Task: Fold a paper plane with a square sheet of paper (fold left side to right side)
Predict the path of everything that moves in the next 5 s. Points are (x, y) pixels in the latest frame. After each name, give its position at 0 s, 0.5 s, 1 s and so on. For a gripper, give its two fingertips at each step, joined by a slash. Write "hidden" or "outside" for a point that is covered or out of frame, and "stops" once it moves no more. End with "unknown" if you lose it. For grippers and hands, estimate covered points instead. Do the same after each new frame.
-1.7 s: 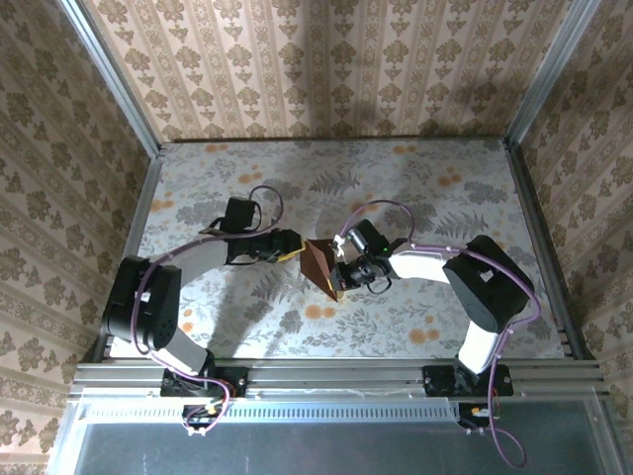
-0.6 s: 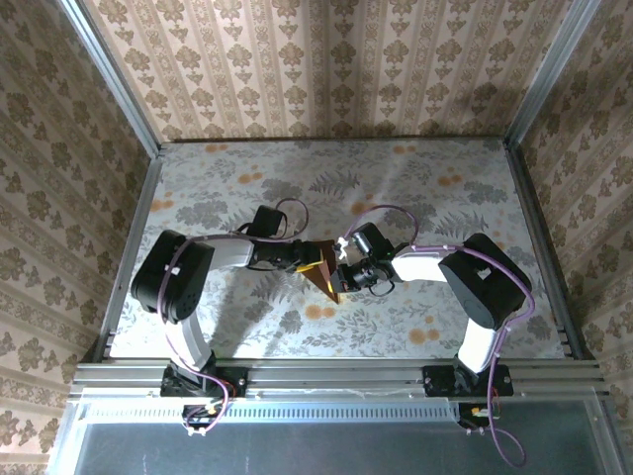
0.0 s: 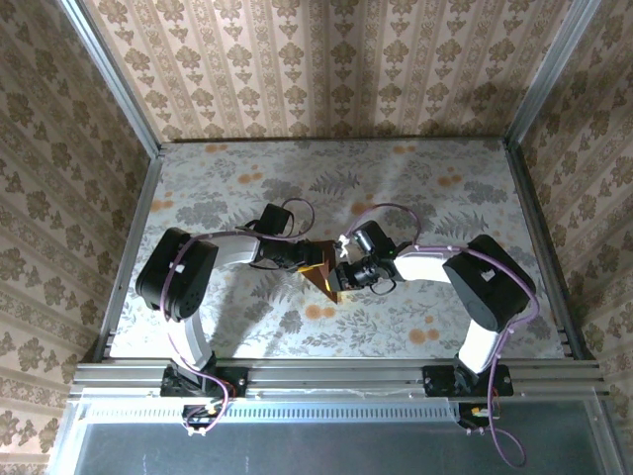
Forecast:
robot's left gripper: (313, 266)/(323, 262) (313, 266)/(323, 263) (313, 266)/(323, 263) (313, 266)/(323, 263) (313, 266)/(323, 263) (313, 266)/(323, 263) (309, 259)/(318, 257) (325, 260)/(326, 260) (322, 266)/(322, 266) stops
robot's right gripper: (329, 285)/(334, 284) (332, 270)/(340, 271) (324, 271)/(330, 272) (332, 273)/(332, 273) (333, 272)/(334, 272) (333, 273)/(334, 273) (332, 273)/(332, 273) (332, 273)/(332, 273) (332, 273)/(332, 273) (330, 272)/(334, 272) (339, 271)/(340, 271)

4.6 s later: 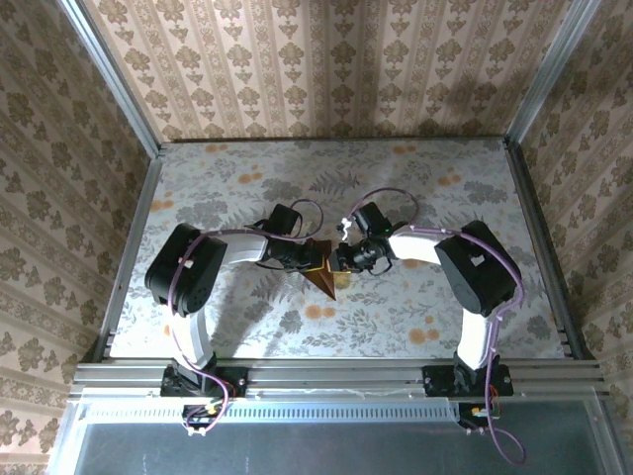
robot's right gripper: (331, 268)/(336, 268) (337, 277)/(337, 277) (326, 287)/(327, 287) (329, 295)/(330, 295) (330, 298)/(330, 298) (331, 300)/(331, 300) (339, 312)/(339, 312) (326, 286)/(326, 286) stops

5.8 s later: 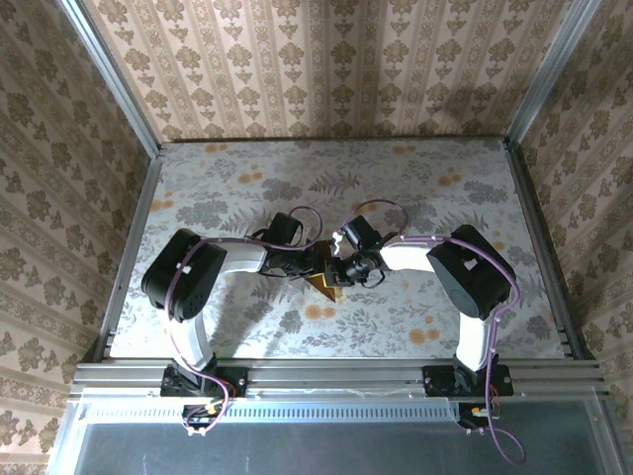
robot's left gripper: (325, 270)/(325, 270) (318, 261)/(319, 261) (302, 237)/(302, 237) (294, 230)/(294, 230) (326, 251)/(326, 251) (322, 260)/(322, 260) stops

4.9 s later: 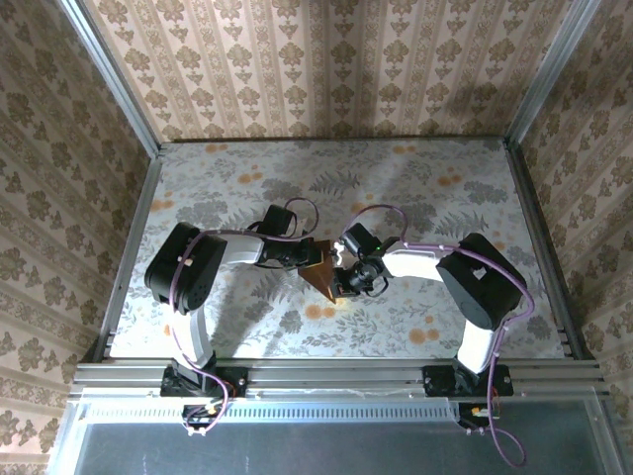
brown folded paper: (318, 265) (318, 265) (318, 265) (317, 265) (316, 265) (318, 264) (325, 245) (317, 232) (316, 232) (318, 231) (321, 230)
robot's left gripper: (322, 261)/(322, 261) (321, 261)/(322, 260) (321, 261)/(321, 260) (308, 240)/(317, 238) (299, 252)/(308, 249) (290, 243)/(299, 240) (292, 222)/(300, 224) (313, 225)/(319, 231) (318, 226)/(321, 229) stops
robot's right gripper: (334, 295)/(334, 295) (335, 300)/(336, 299) (343, 300)/(343, 300) (343, 279)/(353, 279) (326, 263)/(336, 263) (330, 258)/(331, 258) (337, 237)/(337, 237) (335, 230)/(335, 230) (332, 231)/(333, 231) (333, 232)/(335, 230) (345, 239)/(355, 233)

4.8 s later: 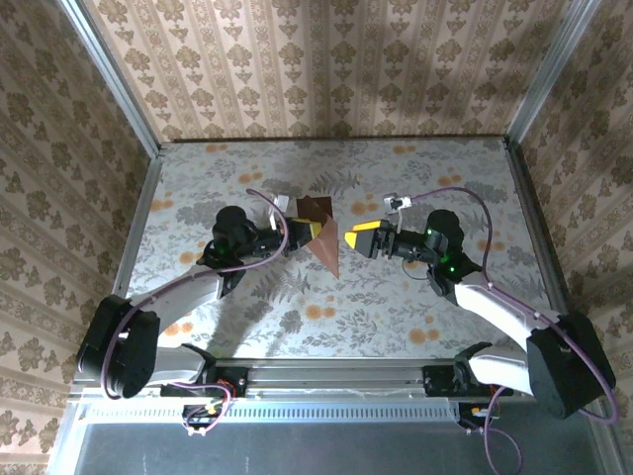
brown folded paper: (318, 231) (324, 230) (323, 231) (333, 226) (343, 221) (343, 228) (340, 236) (339, 238) (339, 238) (339, 238) (333, 234)
robot's left gripper: (320, 226)/(320, 226) (325, 225)/(325, 225) (326, 224)/(327, 224) (317, 218)/(320, 221) (264, 214)/(283, 222) (215, 226)/(240, 227) (217, 230)/(242, 230) (235, 230)/(261, 232) (284, 238)/(302, 239) (314, 237)/(329, 234) (328, 236)/(335, 233)
robot's right gripper: (346, 233)/(355, 227) (332, 248)/(340, 243) (334, 240)/(337, 237) (341, 237)/(342, 237) (350, 230)/(351, 230) (357, 231)/(358, 229) (337, 243)/(341, 238) (339, 255)/(356, 242) (375, 247)/(403, 241) (392, 235)/(428, 239) (403, 237)/(437, 244)

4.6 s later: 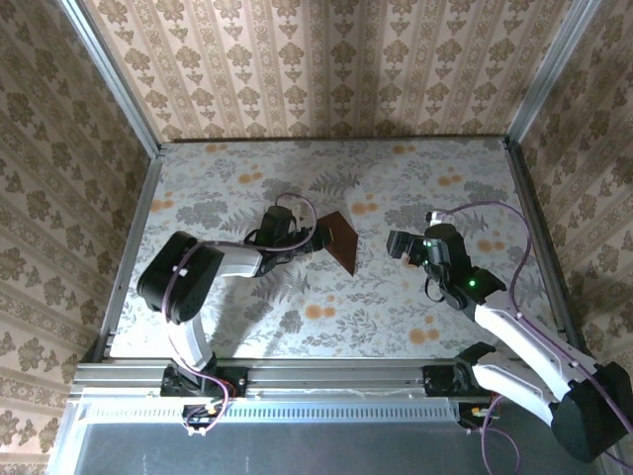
brown folded paper: (339, 238) (331, 232) (323, 226) (319, 234) (320, 244) (321, 248) (322, 255) (324, 262) (330, 261) (335, 260) (335, 260)
robot's left gripper: (317, 238)/(331, 235) (330, 236)/(334, 234) (316, 223)/(317, 223) (307, 235)/(307, 235) (308, 241)/(308, 241) (309, 243)/(309, 243) (311, 249)/(311, 249) (303, 255)/(307, 255) (307, 264)/(318, 270) (325, 276)/(339, 290) (330, 272)/(343, 288)
robot's right gripper: (397, 233)/(432, 238) (402, 237)/(435, 244) (386, 241)/(414, 244) (337, 241)/(351, 237) (325, 241)/(332, 239) (323, 231)/(329, 228) (324, 230)/(326, 229) (331, 239)/(331, 239) (338, 233)/(339, 233) (341, 240)/(342, 240) (341, 240)/(342, 240)

